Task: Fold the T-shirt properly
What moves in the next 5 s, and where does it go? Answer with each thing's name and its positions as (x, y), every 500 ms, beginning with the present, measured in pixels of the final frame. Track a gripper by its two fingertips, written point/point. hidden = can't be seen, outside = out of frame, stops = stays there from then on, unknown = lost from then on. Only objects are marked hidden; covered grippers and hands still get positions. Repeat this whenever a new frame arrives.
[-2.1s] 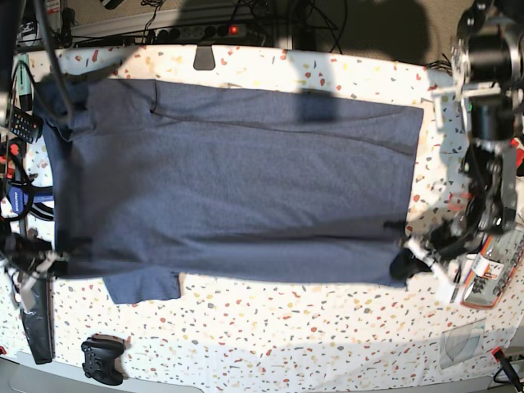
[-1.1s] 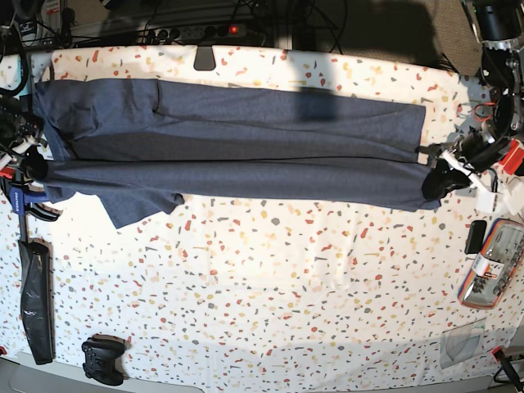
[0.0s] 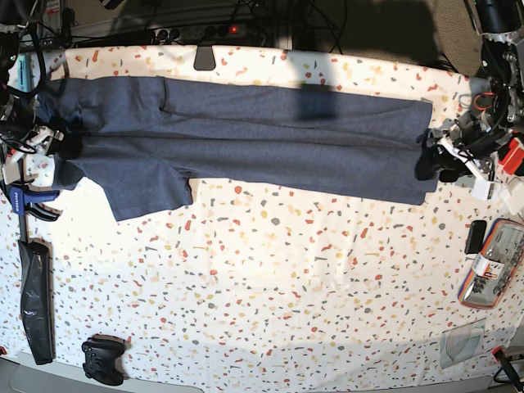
robot's right gripper: (77, 165)/(62, 165) (73, 175)/(57, 176) (41, 204)/(24, 206) (91, 232)/(73, 235) (119, 239)/(102, 240) (121, 216)/(108, 217) (123, 214)/(122, 214) (140, 211)/(140, 211) (175, 148)/(175, 149) (181, 114)/(180, 115) (206, 96)/(194, 113)

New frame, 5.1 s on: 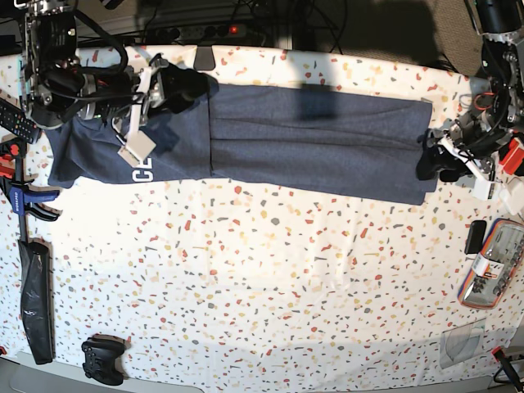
navy T-shirt with white lettering: (237, 136) (237, 136) (246, 137) (261, 138) (282, 139) (251, 139) (240, 140) stops
robot's left gripper: (434, 181)/(415, 178) (429, 165)/(413, 164) (409, 156)/(398, 156) (433, 164)/(431, 164) (452, 170)/(451, 170) (355, 174)/(353, 173) (279, 148)/(273, 143) (266, 163)/(244, 144) (322, 163)/(298, 149) (260, 172)/(235, 153) (286, 205)/(259, 187)
robot's right gripper: (205, 99)/(192, 116) (150, 159)/(135, 172) (122, 173)/(106, 184) (122, 173)/(106, 184) (121, 173)/(104, 183) (121, 172)/(104, 183) (121, 172)/(104, 183) (121, 172)/(104, 183) (119, 171)/(102, 182) (119, 172)/(102, 182) (109, 160)/(91, 169)

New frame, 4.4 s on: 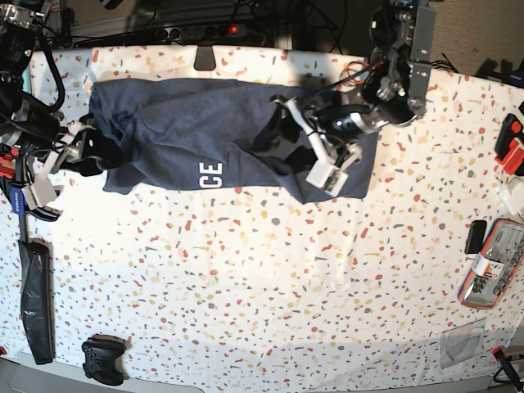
navy T-shirt with white lettering: (238, 140) (239, 140) (239, 141) (239, 141) (238, 141) (233, 142) (247, 145) (284, 148) (322, 153) stops
robot's left gripper: (278, 166)/(252, 149) (267, 201)/(240, 181) (349, 210)/(322, 199) (400, 187)/(375, 176) (402, 185)/(377, 173) (404, 183)/(378, 172) (407, 147)/(382, 135) (406, 131)/(381, 118) (406, 131)/(381, 118) (406, 131)/(381, 118) (423, 156)/(399, 144)
robot's right gripper: (119, 172)/(102, 182) (113, 162)/(95, 173) (109, 148)/(94, 150) (105, 164)/(91, 165) (136, 150)/(124, 149) (128, 157)/(127, 157) (149, 186)/(148, 187) (276, 187)/(275, 188) (368, 181)/(367, 182) (435, 148)/(421, 172) (307, 232)/(287, 246)

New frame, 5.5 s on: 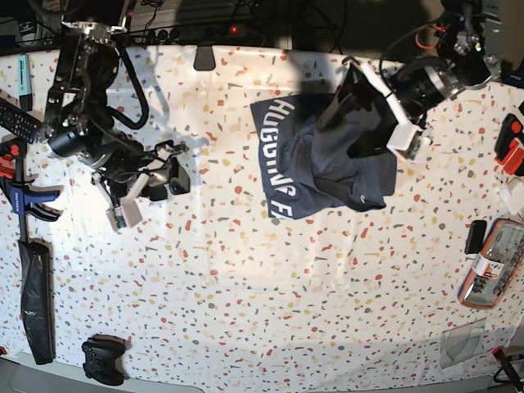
navy T-shirt with white lettering: (325, 154) (325, 154) (334, 153) (345, 153) (340, 152) (311, 152) (266, 142) stops
robot's left gripper: (342, 150)/(316, 128) (323, 161)/(306, 148) (396, 147)/(394, 146) (420, 140)/(406, 138) (409, 164)/(396, 161) (381, 178)/(367, 172) (368, 185)/(355, 180) (339, 144)/(332, 137) (331, 111)/(324, 105) (332, 110)/(325, 104) (335, 108)/(327, 101)
robot's right gripper: (194, 195)/(175, 205) (192, 189)/(173, 198) (196, 193)/(177, 202) (201, 195)/(183, 204) (282, 208)/(282, 208) (280, 172)/(280, 173) (238, 156)/(237, 156) (249, 198)/(232, 210) (237, 213)/(227, 219) (232, 241)/(232, 241) (240, 225)/(225, 232)

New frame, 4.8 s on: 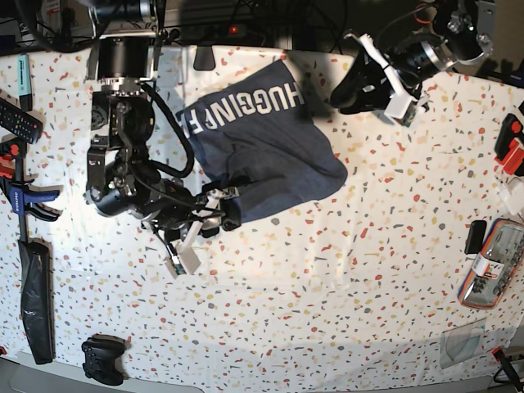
navy T-shirt with white lettering: (266, 142) (266, 142) (258, 156) (255, 160) (255, 160) (260, 156) (263, 153) stops
robot's left gripper: (335, 108)/(327, 101) (335, 109)/(327, 102) (335, 109)/(327, 102) (335, 108)/(327, 102) (349, 122)/(342, 117) (326, 148)/(323, 147) (333, 169)/(330, 168) (395, 132)/(395, 132) (419, 41)/(418, 41) outside outside
robot's right gripper: (241, 229)/(223, 238) (237, 223)/(231, 226) (227, 265)/(226, 265) (240, 268)/(226, 274) (195, 216)/(185, 219) (199, 172)/(199, 172) (195, 154)/(194, 154) (122, 122)/(121, 122) (117, 23)/(116, 23) outside outside

